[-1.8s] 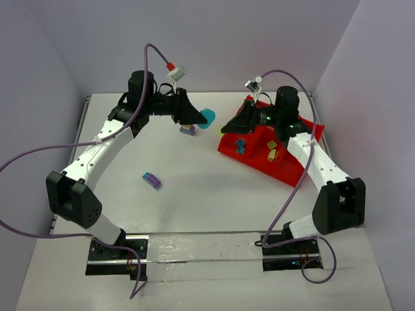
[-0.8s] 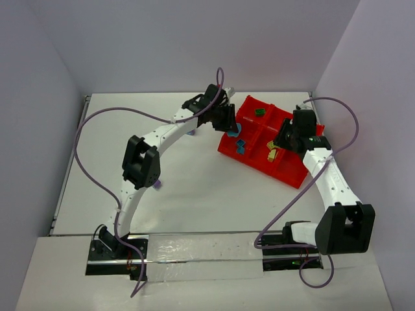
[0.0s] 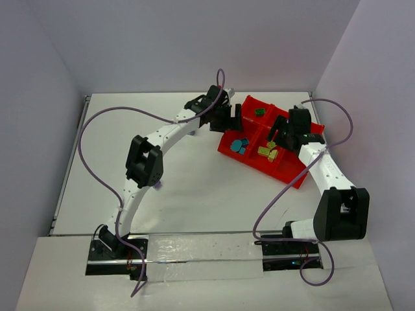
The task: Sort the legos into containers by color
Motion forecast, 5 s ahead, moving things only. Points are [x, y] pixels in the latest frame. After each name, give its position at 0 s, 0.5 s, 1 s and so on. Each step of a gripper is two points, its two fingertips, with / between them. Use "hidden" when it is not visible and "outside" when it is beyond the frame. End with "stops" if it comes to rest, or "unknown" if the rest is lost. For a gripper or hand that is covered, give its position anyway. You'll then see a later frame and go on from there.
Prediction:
long teal lego: hidden [150, 181] [150, 181] [150, 181] [150, 181] [150, 181] [187, 137] [203, 125] [212, 124] [217, 123] [221, 123]
purple lego with orange pattern: [154, 181] [154, 181] [154, 181] [154, 181] [154, 181] [153, 180] [183, 141] [197, 130] [205, 128] [209, 127] [205, 128]
robot's left gripper: [226, 131]/[243, 131] [172, 140]/[193, 136] [148, 183]/[165, 175] [143, 187]/[157, 177] [148, 183]/[158, 176] [150, 183]/[154, 180] [181, 138]/[186, 136] [207, 127]/[209, 126] [209, 129]/[210, 128] [209, 130]/[211, 129] [205, 131]/[207, 131]
robot's right gripper: [268, 138]/[282, 144] [258, 134]/[273, 139] [251, 132]/[266, 136] [248, 133]/[263, 137] [247, 132]/[262, 136] [247, 132]/[262, 136] [238, 131]/[252, 134] [220, 128]/[226, 126] [219, 128]/[219, 124] [215, 127]/[215, 125] [218, 125]/[219, 125]

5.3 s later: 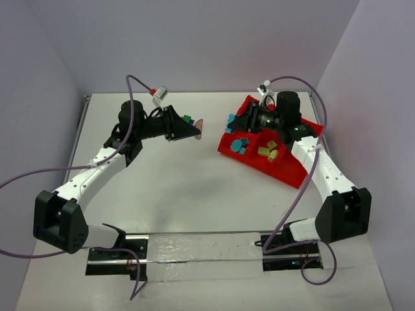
long teal lego: [231, 124] [243, 136] [243, 135] [246, 132] stops
purple lego with orange pattern: [198, 129] [194, 128] [195, 131] [198, 136] [199, 141] [200, 141] [199, 142] [202, 142] [221, 134] [270, 118] [281, 115]
robot's left gripper: [197, 132]/[199, 130] [193, 131]/[196, 130] [193, 134]/[197, 132] [197, 140]/[201, 140] [197, 143]/[201, 143] [198, 143]/[203, 143] [197, 143]/[202, 143] [190, 144]/[207, 144] [188, 144]/[206, 145] [187, 138]/[205, 139] [184, 133]/[203, 133]
robot's right gripper: [229, 125]/[233, 126] [240, 134]/[247, 134] [234, 119]/[251, 119] [221, 111]/[235, 114] [202, 122]/[212, 126] [198, 131]/[206, 135] [198, 134]/[201, 135] [200, 133]/[202, 135] [218, 126]/[220, 127] [278, 108]/[280, 110] [284, 107]/[287, 109]

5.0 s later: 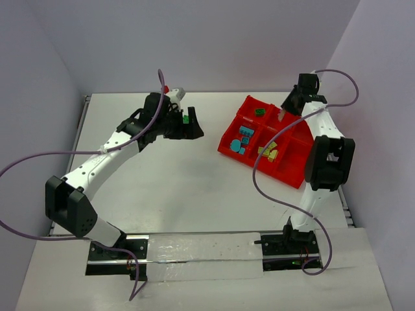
green square lego: [187, 119] [187, 119] [187, 119] [187, 119] [187, 119] [187, 119] [187, 119] [191, 111] [196, 106] [197, 114] [196, 115]
purple rounded lego with blue flower: hidden [187, 130] [187, 130] [187, 130] [187, 130] [187, 130] [188, 130] [195, 123] [204, 118] [207, 126] [206, 126]
lime square lego: hidden hidden [187, 126] [187, 126] [187, 126] [187, 126] [187, 126] [193, 118] [201, 113] [202, 121] [201, 122]
purple scalloped lego: hidden hidden [187, 122] [187, 122] [187, 122] [187, 122] [187, 122] [192, 115] [198, 109] [200, 118] [199, 118]
robot's left gripper: [184, 133]/[203, 133] [177, 129]/[197, 126] [178, 122]/[195, 113] [174, 120]/[191, 120] [179, 117]/[192, 119] [181, 118]/[192, 120] [184, 119]/[192, 120] [188, 116]/[194, 116] [193, 104]/[199, 104] [195, 114]/[202, 113] [194, 113]/[200, 112]
robot's right gripper: [284, 107]/[287, 110] [283, 99]/[294, 106] [275, 101]/[287, 108] [275, 101]/[287, 108] [274, 102]/[286, 108] [274, 102]/[286, 108] [274, 101]/[286, 108] [266, 104]/[278, 108] [215, 131]/[226, 120] [203, 118]/[212, 105] [198, 121]/[205, 111]

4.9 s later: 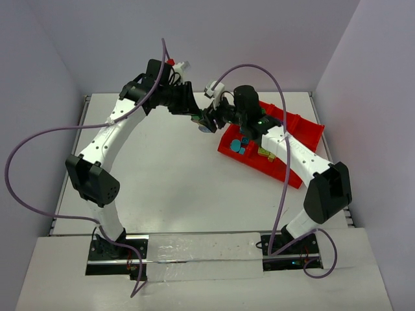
green square lego: [196, 115] [189, 112] [172, 107] [164, 110] [164, 113] [169, 115] [179, 120] [182, 121] [183, 121] [198, 119] [224, 114]
purple rounded lego with blue flower: [206, 126] [206, 129] [207, 138] [201, 147] [204, 153] [208, 148] stops
lime square lego: [202, 122] [201, 124] [203, 133] [197, 143] [198, 150] stops
purple scalloped lego: [199, 119] [199, 120] [200, 129] [194, 139] [195, 147] stops
robot's left gripper: [194, 113]/[200, 113] [192, 112]/[198, 112] [168, 105]/[174, 104] [159, 111]/[166, 109] [160, 113]/[166, 110] [168, 116]/[174, 114] [176, 119]/[182, 118] [180, 120]/[185, 119] [181, 121]/[186, 120] [172, 120]/[189, 117] [158, 117]/[176, 112]
robot's right gripper: [199, 121]/[206, 110] [197, 120]/[201, 114] [200, 132]/[205, 127] [193, 143]/[198, 140] [192, 150]/[201, 144] [191, 134]/[200, 125] [187, 133]/[193, 120] [181, 130]/[187, 116] [181, 126]/[184, 119] [185, 127]/[188, 121] [240, 109]/[247, 108]

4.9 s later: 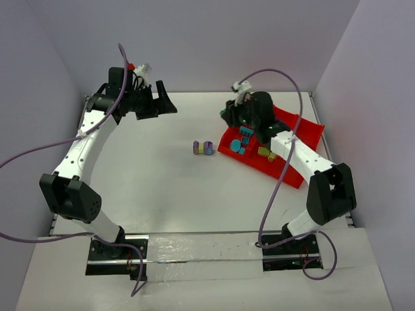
green square lego: [224, 114] hidden hidden [252, 113] [252, 113] [252, 113] [252, 113] [252, 113] [252, 113] hidden hidden
purple rounded lego with blue flower: [208, 148] [208, 148] [208, 148] [208, 148] [208, 148] [208, 148] [208, 149] [205, 145] [202, 133] [202, 140] [203, 147]
lime square lego: [201, 148] [201, 148] [201, 148] [201, 148] [201, 148] [201, 148] [200, 149] [198, 144] [195, 131] [195, 136] [196, 144]
purple scalloped lego: [196, 148] [196, 148] [196, 148] [196, 148] [196, 148] [196, 148] [195, 148] [193, 142] [190, 128] [189, 134] [189, 141]
robot's left gripper: [159, 115]/[177, 110] [158, 120]/[176, 114] [157, 121]/[175, 115] [156, 124]/[174, 118] [154, 126]/[173, 121] [154, 128]/[173, 122] [154, 128]/[173, 122] [154, 128]/[172, 122] [163, 131]/[179, 124] [170, 132]/[181, 136] [176, 134]/[183, 142]
robot's right gripper: [222, 115]/[229, 112] [254, 96]/[261, 97] [249, 102]/[262, 104] [244, 105]/[258, 106] [207, 149]/[215, 137] [207, 148]/[211, 135] [209, 155]/[211, 146] [206, 152]/[208, 145] [203, 137]/[206, 130] [205, 144]/[207, 137] [205, 148]/[206, 143]

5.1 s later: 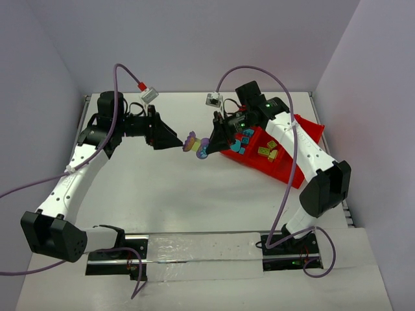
purple rounded lego with blue flower: [203, 148] [204, 148] [200, 149] [220, 139] [253, 122] [272, 118] [277, 116] [276, 119] hidden hidden [278, 119]
lime square lego: [196, 145] [196, 145] [194, 144] [191, 138] [185, 126] [183, 120] [182, 116] [183, 110] [184, 107] [187, 110] [191, 116]
purple scalloped lego: [189, 142] [190, 141] [188, 141] [185, 134] [180, 123] [178, 117] [178, 113] [178, 107] [178, 104] [181, 108] [185, 113]
robot's left gripper: [177, 135]/[183, 142] [186, 141]/[190, 147] [193, 147]/[194, 149] [191, 142]/[193, 145] [184, 129]/[188, 130] [180, 122]/[185, 121] [179, 121]/[185, 119] [179, 113]/[185, 111] [180, 111]/[186, 110] [189, 119]/[192, 119] [192, 122]/[195, 121]
robot's right gripper: [206, 152]/[206, 147] [206, 152]/[206, 147] [203, 153]/[202, 148] [208, 150]/[209, 146] [251, 124]/[258, 123] [279, 113]/[287, 115] [277, 110]/[284, 112] [275, 114]/[286, 117] [242, 100]/[253, 96] [206, 133]/[211, 121] [198, 137]/[203, 121]

